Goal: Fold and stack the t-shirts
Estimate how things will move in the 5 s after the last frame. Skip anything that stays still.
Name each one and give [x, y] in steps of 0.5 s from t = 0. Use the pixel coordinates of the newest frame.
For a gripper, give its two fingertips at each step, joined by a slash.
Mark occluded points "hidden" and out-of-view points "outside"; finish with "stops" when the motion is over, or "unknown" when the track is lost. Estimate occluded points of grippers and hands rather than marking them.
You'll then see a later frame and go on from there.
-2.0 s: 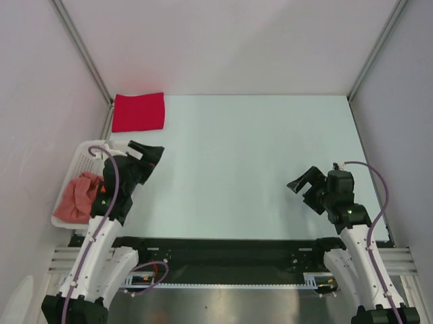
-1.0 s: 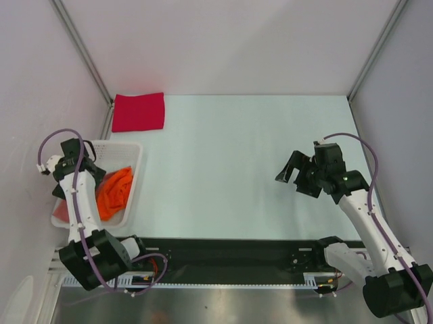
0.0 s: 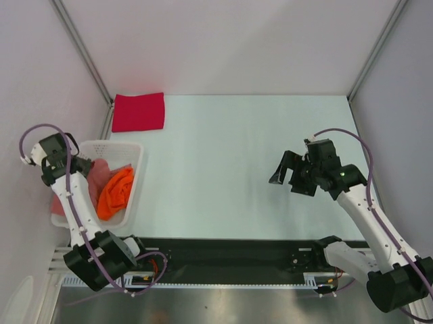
salmon pink t-shirt: [85, 188] [115, 129] [181, 127] [238, 184] [235, 203] [234, 210] [234, 209] [243, 183] [290, 130] [264, 150] [248, 169]
robot's left gripper: [84, 172]/[84, 172] [77, 64]/[77, 64] [162, 40]/[162, 40] [213, 145]/[213, 145] [203, 169]/[203, 169] [202, 170]/[202, 170] [202, 169]/[202, 169] [215, 147]/[215, 147] [227, 134]/[227, 134] [202, 155]/[202, 155] [169, 173]/[183, 166]
robot's right gripper: [271, 181]/[291, 189] [271, 179]/[291, 186] [276, 176]/[294, 184] [272, 180]/[289, 183] [255, 189]/[271, 191] [238, 182]/[250, 172] [239, 170]/[240, 169] [279, 93]/[279, 93] [359, 34]/[359, 34] [263, 47]/[263, 47] [226, 96]/[236, 94]

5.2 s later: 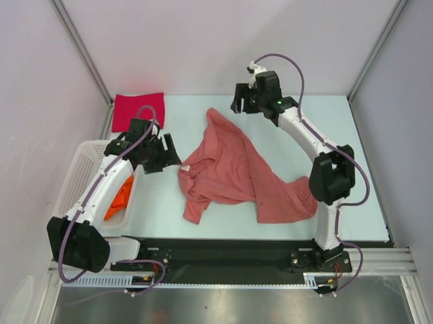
salmon pink t-shirt: [242, 176] [242, 176] [242, 176] [240, 172] [242, 157] [255, 137] [250, 149] [242, 159] stops
robot's left gripper: [163, 169]/[180, 163] [190, 155]/[205, 154] [201, 149]/[217, 149] [208, 154]/[208, 154] [197, 114]/[197, 114] [157, 109]/[157, 109] [167, 90]/[167, 90] [190, 117]/[190, 117] [190, 109]/[194, 107] [170, 123]/[181, 119] [164, 198]/[175, 193]
robot's right gripper: [233, 107]/[247, 107] [276, 174]/[289, 176] [274, 188]/[284, 189] [278, 188]/[278, 188] [302, 152]/[302, 152] [364, 131]/[364, 131] [340, 111]/[340, 111] [307, 125]/[307, 125] [300, 112]/[301, 112] [296, 127]/[318, 133] [294, 160]/[317, 170]

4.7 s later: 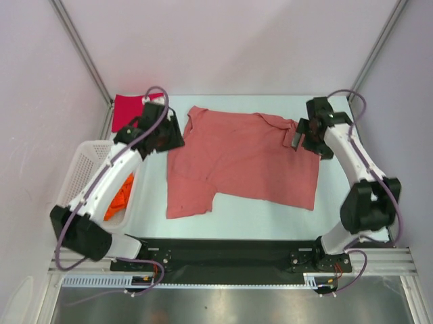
salmon pink t-shirt: [240, 161] [240, 161] [240, 161] [241, 161] [245, 159] [246, 158] [246, 158] [246, 154] [249, 135] [250, 89] [220, 122]
robot's left gripper: [171, 146]/[183, 143] [163, 211]/[171, 207] [166, 216]/[173, 212] [171, 213]/[171, 213] [184, 187]/[184, 187] [192, 178]/[192, 178] [192, 176]/[192, 176] [188, 170]/[188, 170] [179, 122]/[179, 122] [160, 33]/[160, 33] [35, 20]/[35, 20]
robot's right gripper: [298, 150]/[321, 157] [291, 165]/[313, 175] [291, 173]/[314, 184] [292, 185]/[313, 199] [309, 204]/[316, 214] [311, 202]/[315, 211] [310, 203]/[314, 211] [311, 204]/[311, 204] [330, 153]/[330, 153] [383, 80]/[383, 80] outside

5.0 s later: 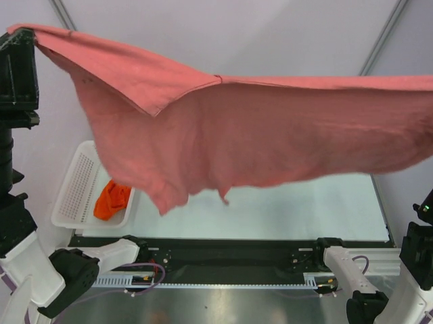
salmon pink t-shirt: [220, 122] [245, 159] [257, 169] [257, 164] [256, 168] [256, 172] stops
robot's left gripper: [30, 19]/[30, 19] [167, 33]/[167, 33] [201, 79]/[201, 79] [205, 85]/[205, 85] [199, 97]/[199, 97] [199, 117]/[199, 117] [194, 128]/[194, 128] [194, 133]/[194, 133] [178, 135]/[190, 129] [185, 130]/[196, 128] [184, 132]/[195, 128]
robot's right gripper: outside [382, 93]/[382, 93] [345, 119]/[345, 119] [344, 115]/[344, 115] [337, 130]/[337, 130] [337, 146]/[337, 146] [337, 151]/[337, 151] [337, 154]/[337, 154] [336, 148]/[351, 159] [332, 139]/[347, 147] [332, 155]/[341, 161]

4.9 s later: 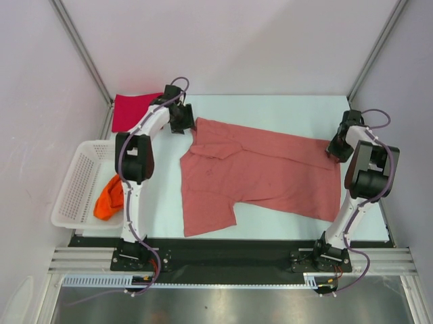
robot's left gripper: [185, 133]/[196, 130] [189, 147]/[199, 144] [191, 150]/[200, 148] [189, 149]/[201, 146] [188, 150]/[200, 147] [196, 146]/[198, 146] [198, 143]/[198, 143] [199, 141]/[199, 141] [198, 149]/[198, 149] stops
robot's right gripper: [331, 156]/[339, 161] [332, 159]/[338, 164] [334, 166]/[335, 167] [334, 155]/[343, 161] [237, 145]/[243, 148] [222, 159]/[227, 164] [220, 159]/[223, 162] [225, 159]/[225, 159] [231, 156]/[231, 156] [232, 159]/[238, 164] [234, 163]/[237, 165]

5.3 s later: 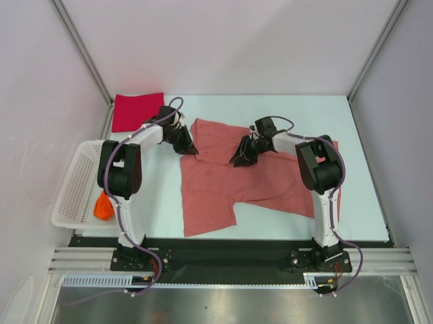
robot's left gripper: [197, 153]/[197, 153] [197, 154]/[197, 154] [197, 154]/[197, 154] [192, 165]/[197, 162] [183, 130]/[195, 126] [175, 191]/[184, 187] [177, 229]/[187, 225] [189, 227]/[191, 226] [199, 199]/[199, 199] [211, 188]/[211, 188] [206, 184]/[206, 184]
robot's right gripper: [230, 163]/[234, 166] [232, 164]/[232, 164] [235, 165]/[235, 165] [238, 164]/[242, 167] [273, 151]/[283, 159] [298, 186]/[311, 196] [296, 188]/[309, 198] [296, 191]/[308, 200] [313, 201]/[321, 212] [327, 210]/[333, 221] [327, 216]/[329, 221]

